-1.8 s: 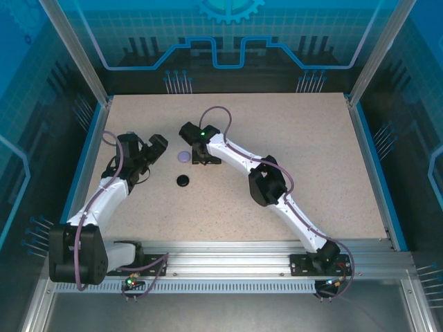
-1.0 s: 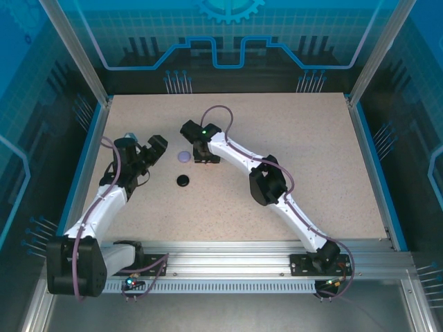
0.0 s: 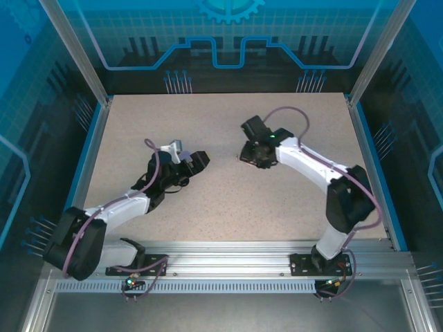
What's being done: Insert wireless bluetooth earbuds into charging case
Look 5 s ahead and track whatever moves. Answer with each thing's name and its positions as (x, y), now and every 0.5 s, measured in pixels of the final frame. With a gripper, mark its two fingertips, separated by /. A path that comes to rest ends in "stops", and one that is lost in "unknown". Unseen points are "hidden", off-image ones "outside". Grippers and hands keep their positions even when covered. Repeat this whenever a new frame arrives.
pink charging case: (250, 160) (256, 166) (247, 165) (244, 164) (239, 163) (237, 163) (237, 163) (237, 163) (236, 164) (235, 167) (235, 171)
robot's left gripper: (193, 161)/(207, 154) (222, 166)/(237, 163) (232, 165)/(243, 164) (232, 168)/(243, 167) (233, 167)/(242, 166) (235, 163)/(241, 162) (236, 161)/(239, 160) (237, 161)/(240, 160) (232, 161)/(234, 161) (235, 165)/(237, 165) (236, 168)/(237, 169)
robot's right gripper: (248, 155)/(258, 160) (256, 158)/(262, 167) (246, 158)/(252, 167) (244, 156)/(250, 165) (239, 155)/(245, 164) (237, 155)/(243, 165) (237, 154)/(243, 164) (237, 152)/(245, 165) (261, 135)/(271, 149) (248, 158)/(259, 161) (242, 162)/(252, 163)

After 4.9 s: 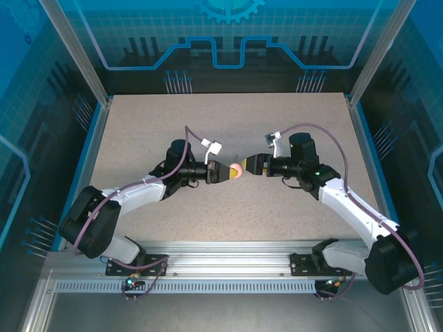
pink charging case: (235, 171) (235, 169) (235, 168) (235, 167) (235, 163) (236, 158) (238, 152) (238, 153) (238, 157) stops
robot's left gripper: (235, 169)/(237, 170) (235, 167)/(236, 168) (234, 167)/(236, 168) (234, 165)/(236, 166) (234, 164)/(235, 165) (234, 163)/(235, 164) (231, 159)/(237, 162) (226, 143)/(235, 149) (230, 154)/(237, 159) (232, 160)/(237, 164) (234, 161)/(237, 164)
robot's right gripper: (244, 160)/(254, 162) (241, 165)/(249, 166) (244, 166)/(251, 167) (241, 169)/(247, 171) (239, 167)/(244, 169) (239, 164)/(240, 165) (239, 157)/(239, 157) (250, 149)/(250, 149) (248, 156)/(248, 156) (244, 157)/(244, 156) (243, 156)/(243, 156)

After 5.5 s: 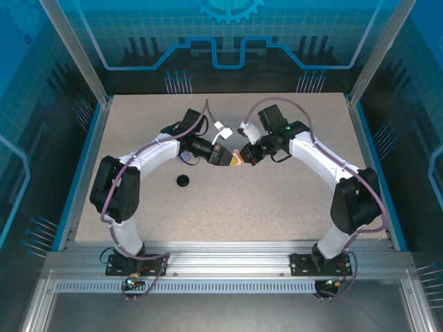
pink charging case: (237, 158) (237, 159) (232, 162) (214, 154) (204, 147) (196, 141) (192, 138) (193, 139) (195, 139) (199, 141) (206, 142)
pink earbud: hidden hidden (236, 157) (236, 157) (236, 157) (236, 157) (236, 157) (236, 157) (237, 158) (239, 153) (242, 145)
robot's left gripper: (235, 161)/(237, 163) (235, 162)/(237, 163) (231, 166)/(232, 167) (213, 156)/(216, 158) (192, 140)/(196, 142) (191, 140)/(195, 142) (191, 140)/(195, 142) (192, 140)/(196, 142) (194, 141)/(197, 143) (197, 142)/(201, 144) (206, 144)/(209, 147)
robot's right gripper: (243, 156)/(243, 156) (243, 156)/(246, 154) (249, 144)/(255, 142) (255, 145)/(265, 146) (237, 157)/(247, 157) (234, 152)/(244, 152) (234, 155)/(242, 154) (234, 154)/(241, 154) (235, 154)/(238, 154) (239, 153)/(241, 153) (246, 125)/(248, 126)

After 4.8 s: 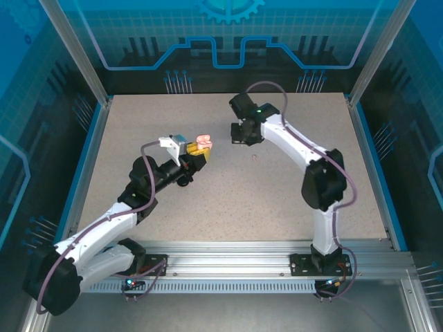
pink charging case: (204, 143) (210, 141) (214, 138) (212, 137) (211, 137) (210, 137) (211, 137) (211, 138) (209, 138) stops
pink earbud: (242, 145) hidden hidden hidden hidden (210, 139) (209, 140) (210, 141) (207, 141) stops
robot's left gripper: (202, 144)/(206, 147) (208, 141)/(212, 145) (212, 138)/(216, 142) (209, 137)/(213, 142) (210, 137)/(214, 141) (210, 137)/(214, 142) (210, 138)/(213, 142) (210, 138)/(214, 142) (207, 138)/(210, 142) stops
robot's right gripper: (242, 138)/(243, 138) (252, 116)/(254, 116) (230, 116)/(232, 115) (218, 125)/(220, 125) (215, 128)/(216, 127) (212, 129)/(214, 129) (208, 134)/(213, 131) (234, 110)/(248, 107) (254, 137)/(267, 140) (251, 148)/(261, 150) (254, 153)/(261, 154)

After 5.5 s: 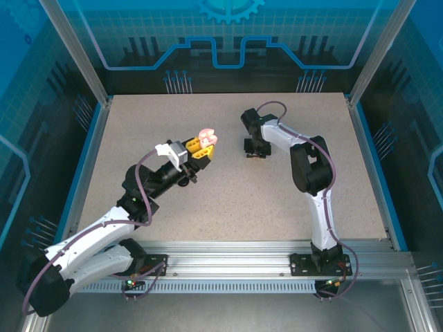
pink charging case: (207, 138) (207, 138) (207, 138) (208, 137) (211, 135) (212, 131) (212, 129) (212, 129) (213, 129) (216, 133) (225, 141)
pink earbud: (206, 141) (206, 141) (206, 141) (207, 141) (209, 138) (209, 134) (209, 132) (210, 132) (210, 132) (214, 136) (223, 143)
pink earbud: (254, 157) (253, 154) (253, 151) hidden (233, 121) (220, 128) (217, 129) (216, 130) (217, 131) (221, 134) (229, 141)
robot's left gripper: (205, 138)/(209, 143) (205, 138)/(209, 143) (205, 138)/(209, 143) (207, 138)/(211, 143) (210, 135)/(213, 139) (210, 132)/(214, 136) (211, 129)/(215, 133) (211, 129)/(215, 133) (212, 130)/(215, 134) (212, 131)/(216, 135) (224, 142)/(227, 146)
robot's right gripper: (254, 155)/(260, 155) (255, 154)/(257, 155) (254, 146)/(255, 146) (256, 109)/(258, 110) (237, 109)/(238, 110) (224, 116)/(225, 116) (221, 116)/(223, 116) (220, 118)/(221, 118) (219, 119)/(224, 120) (233, 113)/(247, 113) (239, 107)/(254, 110)

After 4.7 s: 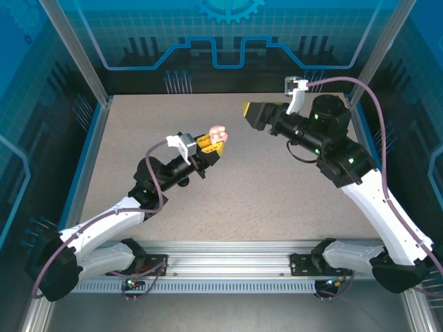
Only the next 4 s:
pink charging case: (218, 135) (230, 145) (237, 147) (240, 150) (244, 154) (241, 149) (241, 154) (246, 156) hidden
pink earbud: (216, 138) (227, 146) (235, 147) hidden hidden hidden hidden hidden hidden
pink earbud: (222, 135) (234, 145) (241, 147) hidden hidden hidden hidden hidden hidden
robot's left gripper: (216, 135)/(220, 139) (228, 146)/(231, 150) (236, 147)/(238, 150) (241, 150)/(243, 154) (243, 152)/(245, 156) (238, 147)/(241, 150) (237, 156)/(241, 157) (250, 153)/(253, 153) (248, 162)/(255, 160)
robot's right gripper: (248, 100)/(263, 103) (235, 115)/(247, 117) (235, 122)/(240, 123) (238, 132)/(241, 132) (249, 140)/(253, 141) (268, 152)/(280, 155) (283, 176)/(296, 181) (287, 173)/(300, 179) (288, 170)/(301, 177)

